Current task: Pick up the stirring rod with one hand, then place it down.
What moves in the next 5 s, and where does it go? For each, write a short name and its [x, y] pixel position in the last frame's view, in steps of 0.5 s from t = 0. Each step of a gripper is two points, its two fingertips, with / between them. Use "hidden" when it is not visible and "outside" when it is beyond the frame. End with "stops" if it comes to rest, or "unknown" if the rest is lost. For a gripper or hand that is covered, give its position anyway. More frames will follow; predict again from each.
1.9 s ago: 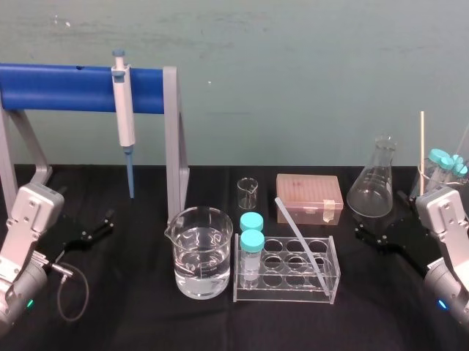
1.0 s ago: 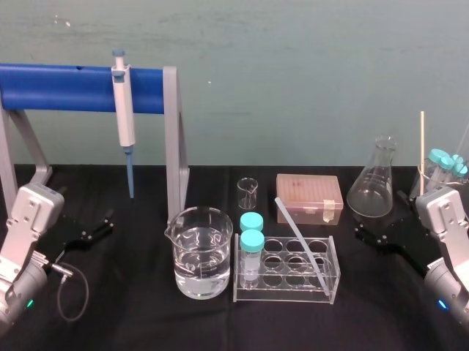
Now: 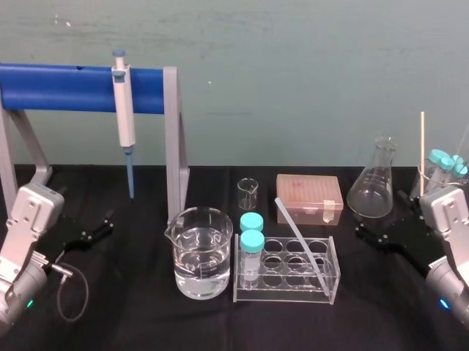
white plastic stirring rod: [303, 246] [303, 246] [303, 246] [303, 246] [303, 246] [303, 246] [303, 246] [305, 244] [310, 233] [317, 216] [324, 198]
robot's right gripper: [355, 214]/[395, 194] [335, 231]/[371, 208] [308, 248]/[339, 217] [284, 238]/[313, 206] [274, 238]/[303, 208] [272, 238]/[300, 208] [275, 234]/[297, 210] [283, 227]/[291, 218] [287, 224]/[290, 221] [297, 205]/[300, 203] [310, 188]/[313, 185]

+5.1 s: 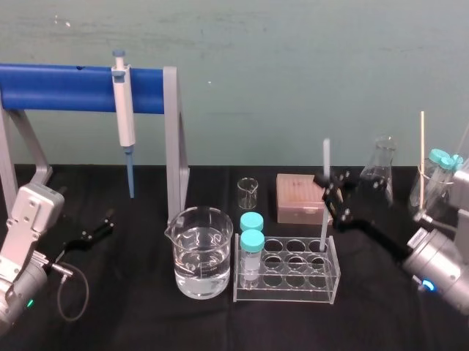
white plastic stirring rod: [325, 195] [334, 163] [334, 162] [332, 164] [331, 165] [330, 166] [329, 167] [328, 168] [329, 172] [324, 195] [323, 205]
robot's right gripper: [314, 177]/[317, 175] [325, 140]/[329, 137] [325, 141]/[328, 138] [323, 143]/[327, 140] [324, 144]/[327, 141] [320, 144]/[323, 141] [319, 145]/[323, 142] [318, 147]/[322, 144] [319, 150]/[322, 147] [313, 173]/[316, 170] [312, 186]/[315, 184]

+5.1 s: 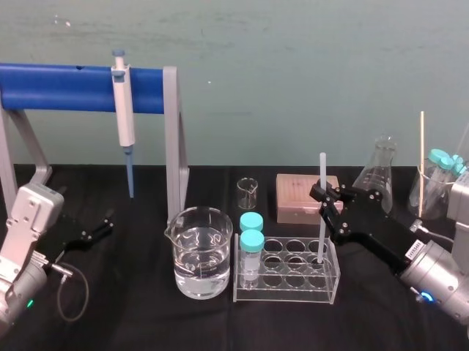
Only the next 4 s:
white plastic stirring rod: [322, 208] [320, 221] [317, 232] [316, 238] [313, 242] [308, 243] stops
robot's right gripper: [312, 187]/[315, 184] [308, 197]/[311, 194] [306, 212]/[309, 209] [303, 221]/[306, 218] [299, 221]/[307, 215] [290, 226]/[313, 208] [355, 201]/[397, 189] [362, 224]/[403, 215] [362, 222]/[403, 213]

